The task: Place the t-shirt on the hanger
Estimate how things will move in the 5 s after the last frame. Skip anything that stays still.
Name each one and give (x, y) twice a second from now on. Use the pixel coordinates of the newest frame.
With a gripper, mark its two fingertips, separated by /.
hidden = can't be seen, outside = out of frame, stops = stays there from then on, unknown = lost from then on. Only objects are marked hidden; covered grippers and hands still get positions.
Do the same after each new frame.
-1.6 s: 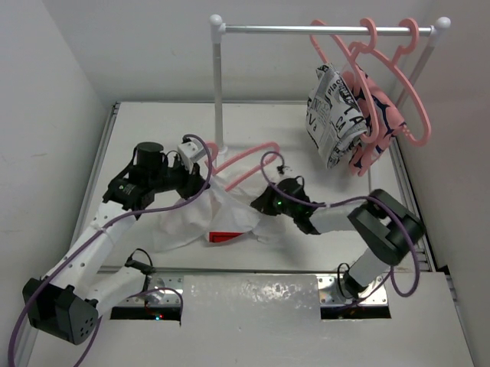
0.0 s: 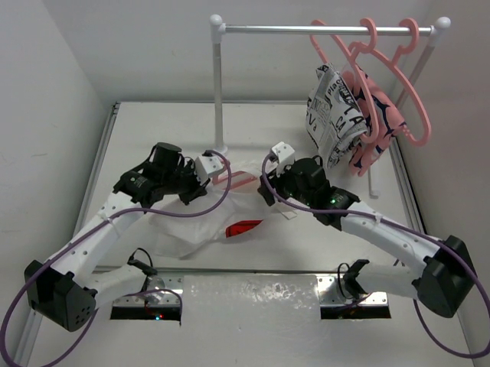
white t-shirt with red logo: (216, 213) (225, 215) (228, 214) (228, 214) (231, 215) (247, 211) (249, 208) (249, 206) (257, 204) (267, 200) (295, 169)
pink plastic hanger: (230, 186) (237, 192) (242, 190) (241, 189) (251, 191) (267, 191) (268, 190) (267, 190) (270, 181) (276, 169) (306, 119)
robot's left gripper: (205, 190)/(206, 192) (216, 195)/(216, 197) (224, 189)/(224, 191) (222, 191)/(223, 192) (221, 176)/(226, 197) (210, 161)/(217, 171) (202, 193)/(213, 210) (189, 168)/(190, 169) (197, 164)/(198, 165) (197, 164)/(198, 165) (186, 150)/(205, 171)
robot's right gripper: (259, 188)/(275, 176) (251, 175)/(255, 151) (241, 195)/(241, 180) (238, 194)/(239, 183) (241, 195)/(242, 193) (263, 193)/(263, 192) (262, 192)/(263, 191) (263, 198)/(264, 197) (270, 193)/(271, 192) (278, 177)/(279, 176) (310, 129)/(311, 128)

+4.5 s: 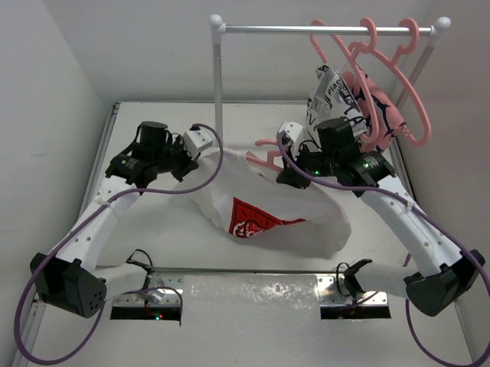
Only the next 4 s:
white t-shirt with red logo: (264, 203) (293, 172) (308, 141) (302, 120) (296, 118) (295, 127) (294, 130) stops
pink plastic hanger: (273, 173) (303, 124) (324, 78) (323, 62) (316, 61) (315, 69) stops
robot's left gripper: (197, 164)/(198, 165) (187, 149)/(205, 171) (180, 159)/(200, 179) (176, 163)/(197, 182) (173, 165)/(195, 184) (176, 170)/(196, 188) (169, 181)/(191, 194) (151, 174)/(178, 182) (135, 183)/(163, 182)
robot's right gripper: (278, 179)/(278, 177) (307, 132)/(308, 131) (329, 89)/(330, 88) (320, 70)/(322, 70) (310, 73)/(312, 73) (301, 85)/(319, 85) (298, 127)/(315, 117) (308, 218)/(329, 214) (323, 230)/(348, 239)

